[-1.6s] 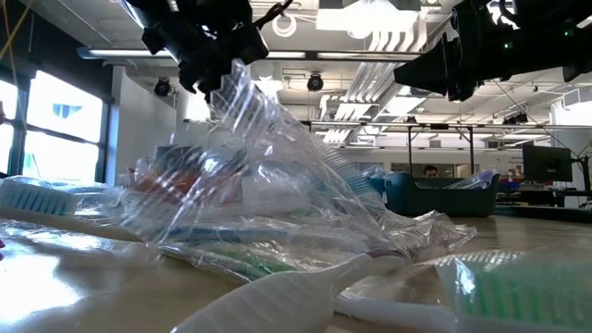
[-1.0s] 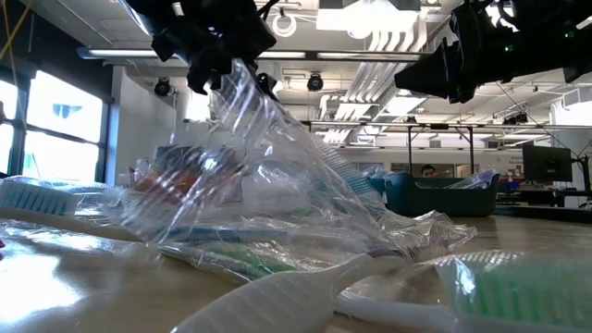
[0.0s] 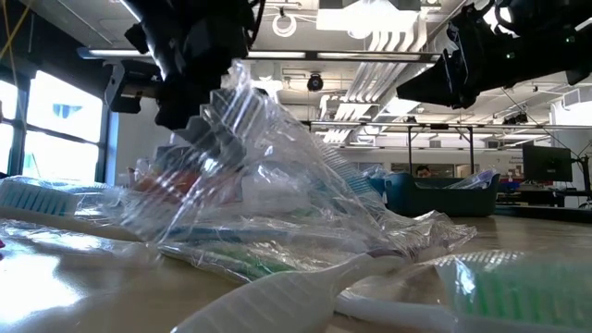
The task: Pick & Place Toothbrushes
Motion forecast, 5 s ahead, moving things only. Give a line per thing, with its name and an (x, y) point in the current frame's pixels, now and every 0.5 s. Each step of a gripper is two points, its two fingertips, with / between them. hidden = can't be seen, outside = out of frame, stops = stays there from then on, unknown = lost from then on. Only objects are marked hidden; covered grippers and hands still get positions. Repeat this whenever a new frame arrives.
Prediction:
wrapped orange toothbrush: hidden hidden hidden hidden hidden hidden (259, 178) (256, 174) (230, 157) (182, 120) (176, 96)
robot's left gripper: (237, 158)/(217, 158) (240, 199)/(220, 201) (236, 228)/(216, 231) (228, 228)/(216, 230) (227, 219)/(224, 219) (284, 179)/(282, 179) (276, 175)/(275, 176) (260, 172)/(259, 173) (233, 156)/(233, 156) (189, 120)/(189, 120) (174, 95)/(174, 96)

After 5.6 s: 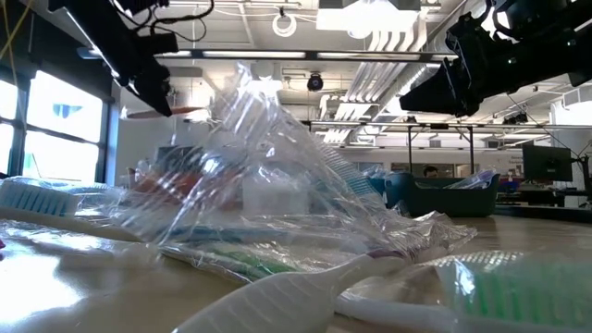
wrapped orange toothbrush: (167, 113) (173, 133) (178, 152) (183, 172) hidden hidden hidden hidden hidden hidden hidden
robot's left gripper: (168, 113)/(169, 113) (164, 147)/(164, 148) (169, 168)/(169, 169) (168, 174)/(169, 174) (171, 170)/(175, 174) (173, 162)/(177, 166) (196, 135)/(197, 136) (220, 110)/(220, 110) (221, 106)/(221, 106) (220, 114)/(219, 114) (218, 116)/(218, 116)

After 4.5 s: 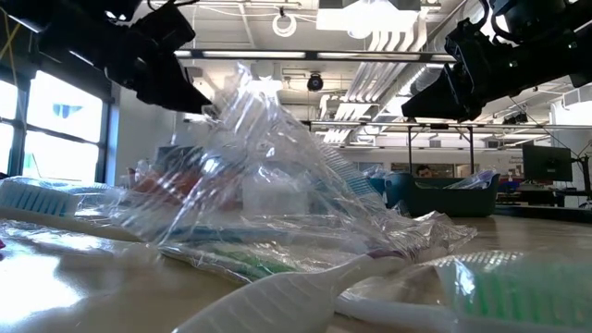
robot's left gripper: (220, 114)/(219, 114) (218, 116)/(218, 116) (218, 117)/(217, 117) (221, 112)/(221, 112) (207, 104)/(207, 104) (175, 108)/(175, 108) (155, 119)/(155, 119) (149, 130)/(149, 130) stops
robot's right gripper: (402, 108)/(403, 112) (402, 108)/(403, 112) (402, 108)/(403, 112) (402, 108)/(403, 112) (402, 106)/(403, 112) (399, 69)/(398, 78) (383, 49)/(380, 57) (326, 85)/(326, 91) (333, 156)/(332, 160) (352, 164)/(349, 171) (347, 166)/(346, 171)

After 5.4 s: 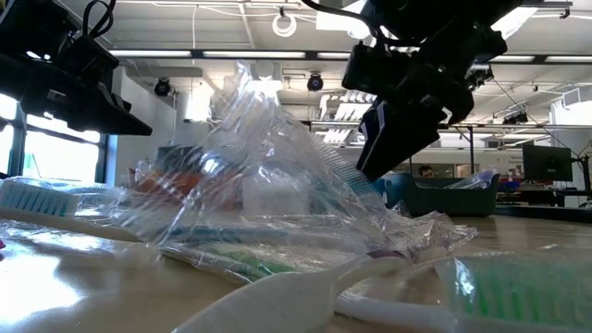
wrapped light purple toothbrush: hidden hidden hidden hidden hidden (402, 156) (426, 122) (446, 122) (460, 150) (457, 161) (454, 168)
robot's right gripper: (361, 178)/(355, 181) (392, 207)/(382, 205) (382, 219)/(374, 217) (375, 238)/(372, 236) (380, 237)/(380, 237) (428, 165)/(428, 165) (459, 115)/(459, 115) (477, 116)/(477, 116) (487, 137)/(487, 137) (468, 162)/(468, 162) (465, 157)/(459, 152)

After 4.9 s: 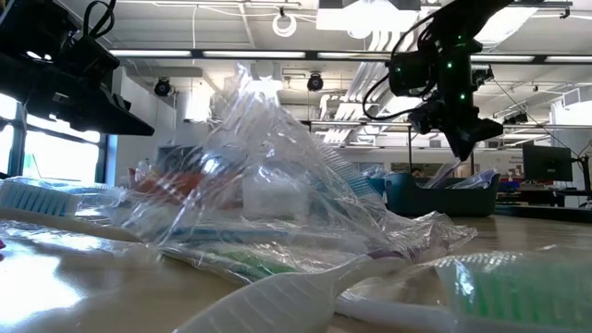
wrapped light purple toothbrush: (452, 166) (459, 176) (462, 182) (462, 182) (462, 182) (462, 182) (462, 182) (462, 182) (462, 182) hidden hidden
robot's right gripper: (466, 159)/(461, 156) (456, 135)/(451, 128) (432, 150)/(430, 145) (363, 127)/(364, 129) (342, 58)/(339, 65) (360, 23)/(354, 32) (381, 115)/(368, 120) (415, 175)/(399, 178) (443, 187)/(402, 191) (449, 212)/(409, 211) (464, 270)/(417, 257)

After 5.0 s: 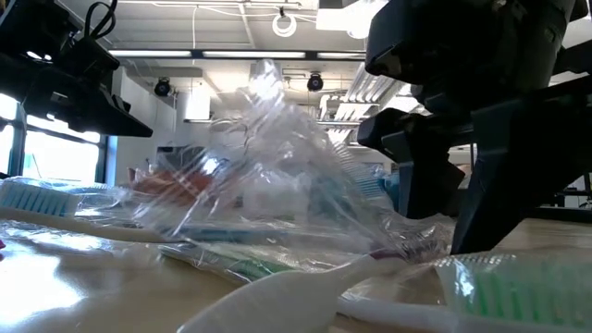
wrapped dark purple and white toothbrush: (313, 284) (295, 257) (308, 190) (365, 64) (387, 21) (389, 63) (406, 97) (432, 115) (434, 149) (434, 172) (439, 180)
robot's right gripper: (464, 270)/(417, 257) (455, 269)/(439, 265) (470, 253)/(466, 253) (438, 81)/(435, 82) (432, 31)/(431, 32) (438, 82)/(438, 82) (441, 99)/(441, 98) (468, 121)/(469, 121) (467, 158)/(468, 158) (454, 170)/(454, 169) (473, 185)/(473, 185)

